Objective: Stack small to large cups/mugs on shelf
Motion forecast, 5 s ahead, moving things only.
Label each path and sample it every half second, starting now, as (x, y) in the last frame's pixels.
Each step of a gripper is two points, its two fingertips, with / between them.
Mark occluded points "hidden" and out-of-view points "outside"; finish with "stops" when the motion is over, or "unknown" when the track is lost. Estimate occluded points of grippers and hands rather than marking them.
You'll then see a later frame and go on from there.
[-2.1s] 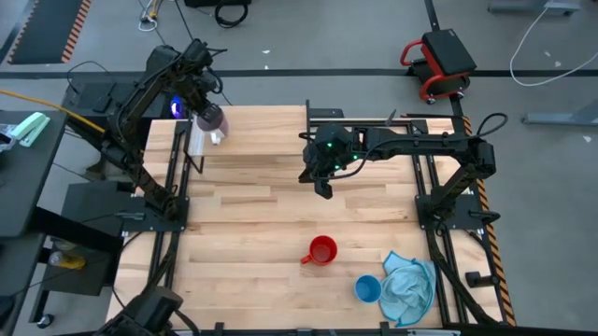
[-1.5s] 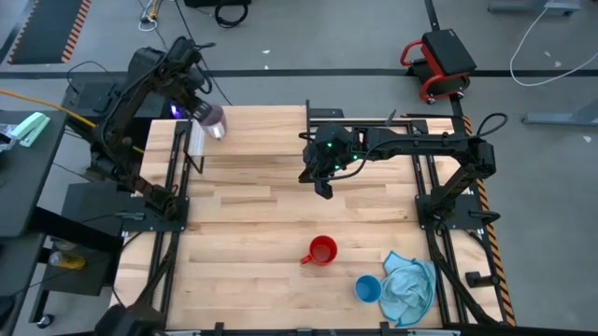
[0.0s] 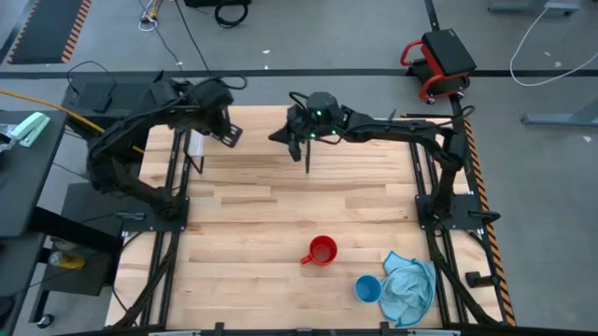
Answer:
robot's left gripper: (221, 127)/(226, 130) (225, 130)/(228, 131) (228, 132)/(230, 133) (228, 132)/(229, 133) (219, 137)/(220, 138) (224, 137)/(225, 137) (241, 152)/(243, 153) (252, 189)/(253, 190) (267, 206)/(268, 208) (257, 218)/(258, 218) (241, 233)/(243, 234)
robot's right gripper: (269, 136)/(269, 136) (266, 130)/(266, 130) (266, 132)/(266, 132) (269, 136)/(269, 136) (278, 127)/(278, 127) (281, 130)/(281, 130) (320, 146)/(320, 145) (368, 197)/(370, 195) (393, 249)/(394, 244) (392, 278)/(393, 273) (378, 275)/(379, 270)

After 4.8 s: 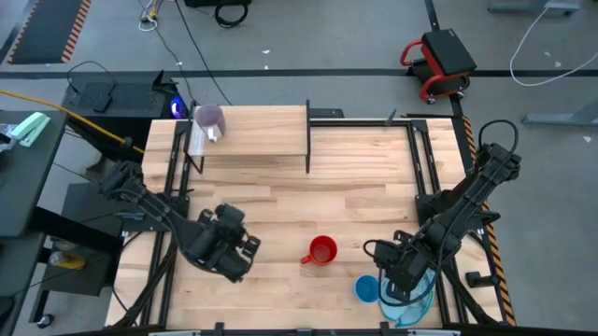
blue plastic cup: (367, 288) (368, 290) (365, 292) (363, 291) (360, 290) stops
robot's left gripper: (241, 224)/(243, 224) (240, 236)/(243, 238) (243, 238)/(246, 240) (245, 239)/(247, 240) (246, 240)/(249, 241) (260, 244)/(263, 245) stops
robot's right gripper: (386, 277)/(387, 273) (373, 276)/(374, 271) (369, 281)/(370, 276) (369, 280)/(370, 275) (370, 282)/(371, 277) (373, 283)/(373, 279) (381, 279)/(381, 277) (366, 271)/(367, 268) (366, 280)/(367, 276) (365, 284)/(366, 281) (360, 284)/(360, 284)

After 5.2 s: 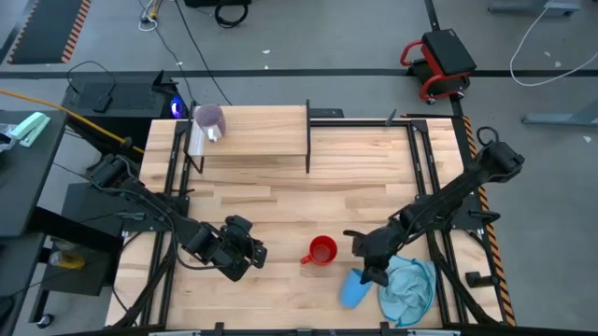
blue plastic cup: (355, 288) (360, 251) (363, 242) (365, 230) stops
robot's left gripper: (260, 243)/(263, 244) (262, 237)/(264, 238) (262, 233)/(264, 235) (263, 228)/(265, 229) stops
robot's right gripper: (361, 281)/(361, 281) (367, 250)/(367, 250) (370, 245)/(370, 244) (369, 236)/(369, 236) (369, 243)/(369, 242) (367, 242)/(367, 241) (367, 241)/(367, 241) (366, 244)/(366, 238) (366, 242)/(366, 235) (369, 221)/(370, 214) (369, 222)/(369, 216)

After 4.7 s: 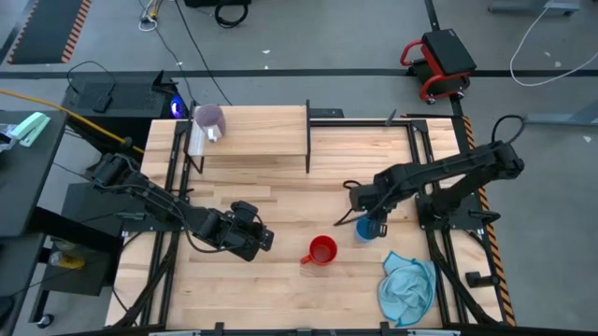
blue plastic cup: (365, 230) (365, 230) (365, 230) (365, 230) (363, 228) (365, 201) (348, 164) (318, 188) (297, 202) (283, 208) (282, 206)
robot's left gripper: (263, 226)/(266, 227) (263, 227)/(266, 229) (263, 228)/(266, 229) (263, 228)/(266, 230) (263, 228)/(266, 229) (262, 227)/(264, 228) (263, 227)/(264, 227) (253, 231)/(253, 232) (234, 233)/(235, 234) stops
robot's right gripper: (371, 218)/(373, 212) (367, 218)/(368, 212) (368, 221)/(369, 214) (367, 223)/(368, 217) (366, 220)/(367, 219) (369, 193)/(369, 192) (351, 154)/(351, 154) (320, 176)/(320, 176) (291, 195)/(291, 195) (282, 199)/(282, 199) (285, 193)/(285, 193)

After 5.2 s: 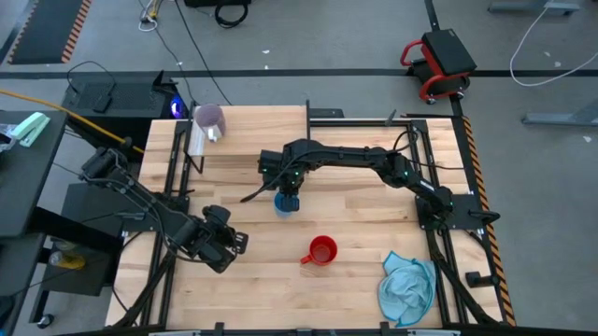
blue plastic cup: (284, 204) (288, 204) (290, 204) (290, 203) (290, 203) (290, 203) (290, 203) (290, 203) (290, 203) (291, 203) (289, 190)
robot's left gripper: (233, 232)/(235, 233) (233, 232)/(235, 233) (234, 231)/(236, 232) (240, 221)/(244, 223) (258, 200)/(261, 201) (271, 193)/(274, 195) (274, 190)/(278, 193) (278, 195)/(282, 198) (280, 195)/(284, 198) (281, 195)/(283, 196) (281, 181)/(281, 181)
robot's right gripper: (285, 193)/(285, 193) (291, 195)/(291, 195) (290, 197)/(290, 193) (293, 198)/(294, 192) (302, 186)/(303, 179) (336, 190)/(336, 183) (361, 200)/(363, 194) (361, 210)/(363, 204) (357, 210)/(359, 204) stops

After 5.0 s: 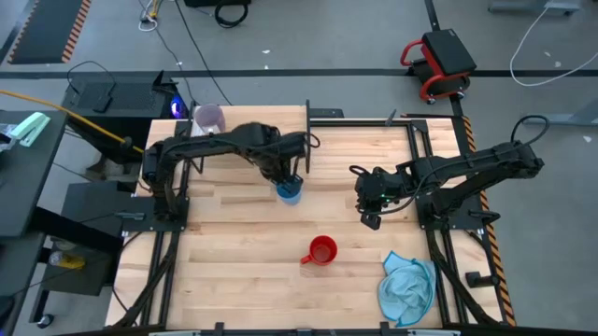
blue plastic cup: (289, 190) (277, 151) (262, 124) (250, 114) (249, 115) (249, 124) stops
robot's left gripper: (281, 181)/(281, 181) (267, 143)/(267, 143) (251, 117)/(252, 117) (240, 105)/(240, 105) (240, 106)/(240, 106) (240, 114)/(240, 114) (240, 114)/(241, 114) (239, 113)/(241, 114) (239, 113)/(241, 114) (238, 112)/(242, 115) (232, 106)/(238, 108)

